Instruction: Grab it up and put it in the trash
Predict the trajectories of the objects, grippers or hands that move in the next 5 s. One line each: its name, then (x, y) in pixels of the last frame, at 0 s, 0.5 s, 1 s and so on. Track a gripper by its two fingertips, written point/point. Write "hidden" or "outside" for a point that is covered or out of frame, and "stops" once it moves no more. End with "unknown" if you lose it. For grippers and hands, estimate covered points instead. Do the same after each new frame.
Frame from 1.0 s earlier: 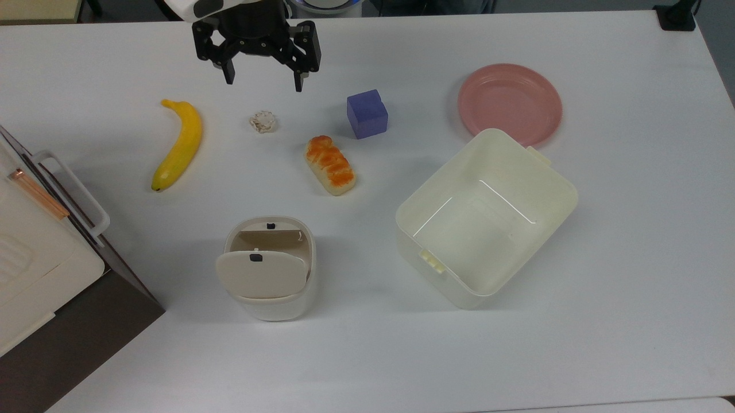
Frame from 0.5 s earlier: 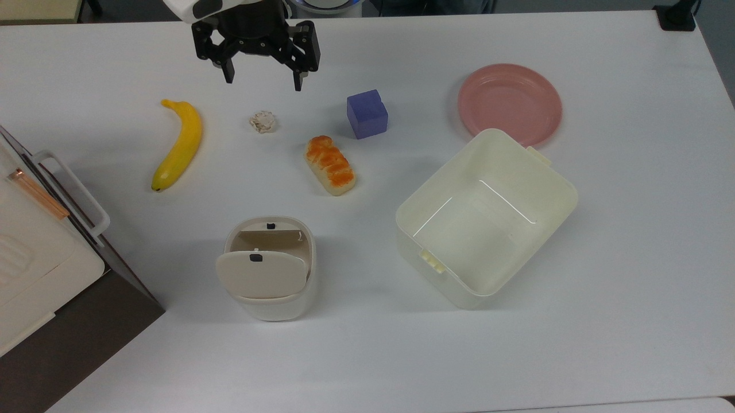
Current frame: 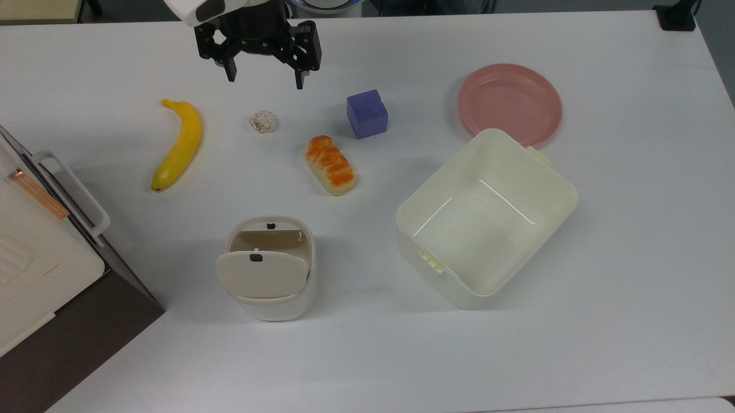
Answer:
gripper: (235, 77)/(297, 84) (236, 78)/(298, 84) (241, 83)/(302, 86) (260, 101)/(318, 96) (277, 125)/(329, 110) (296, 156)/(341, 138) (305, 170)/(346, 151) (307, 172)/(346, 154) (304, 170)/(342, 150) (267, 142)/(301, 117) (256, 135)/(283, 113)

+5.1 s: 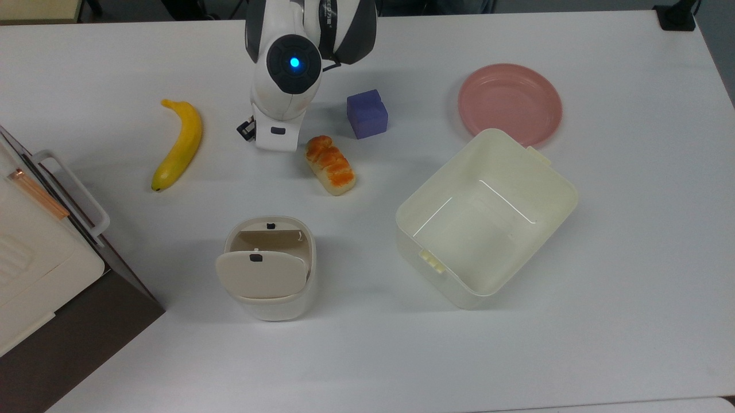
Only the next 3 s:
crumpled paper ball: hidden hidden (245, 156) (243, 211) (260, 241) hidden hidden
gripper: (256, 133)/(279, 114) (250, 125)/(259, 117) (240, 153)/(253, 147) (223, 211)/(242, 211) (219, 216)/(280, 222) (236, 182)/(296, 187) (256, 88)/(315, 95)

